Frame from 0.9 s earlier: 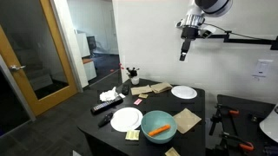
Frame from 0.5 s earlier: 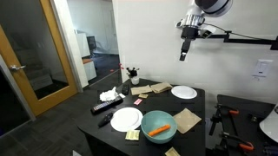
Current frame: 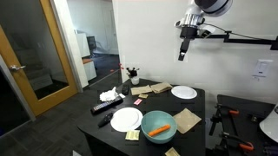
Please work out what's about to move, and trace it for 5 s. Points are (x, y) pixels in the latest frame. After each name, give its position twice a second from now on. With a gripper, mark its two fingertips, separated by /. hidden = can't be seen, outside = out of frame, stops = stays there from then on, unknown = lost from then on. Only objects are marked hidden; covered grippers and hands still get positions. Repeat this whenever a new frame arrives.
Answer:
gripper: (179, 60)/(180, 60) (168, 60)/(171, 62) (161, 65)/(170, 70) (162, 76)/(175, 85) (165, 92)/(180, 103) (164, 102)/(178, 114) (161, 106)/(174, 118) (161, 109)/(174, 121) (161, 113)/(175, 125) (157, 117)/(170, 128) (154, 119)/(166, 131)

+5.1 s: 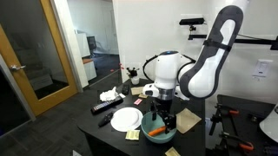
orange marker: (159, 130) (159, 130) (159, 130) (160, 131) (160, 132) (157, 122) (154, 107) (153, 94) (150, 95) (145, 99) (143, 102)
gripper: (154, 120)/(166, 132) (153, 123)/(165, 135) (153, 125)/(164, 137) (154, 131)/(161, 138) (156, 133)/(158, 136) (153, 124)/(155, 126) (150, 105)/(152, 108) (150, 94)/(151, 96) (147, 95)/(147, 97) (143, 99)/(143, 101) (141, 102)/(141, 104)

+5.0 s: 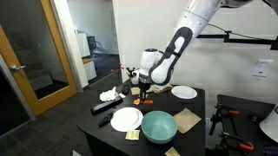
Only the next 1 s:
gripper: (141, 102)/(141, 104) (140, 97)/(141, 104) (141, 83)/(141, 91)

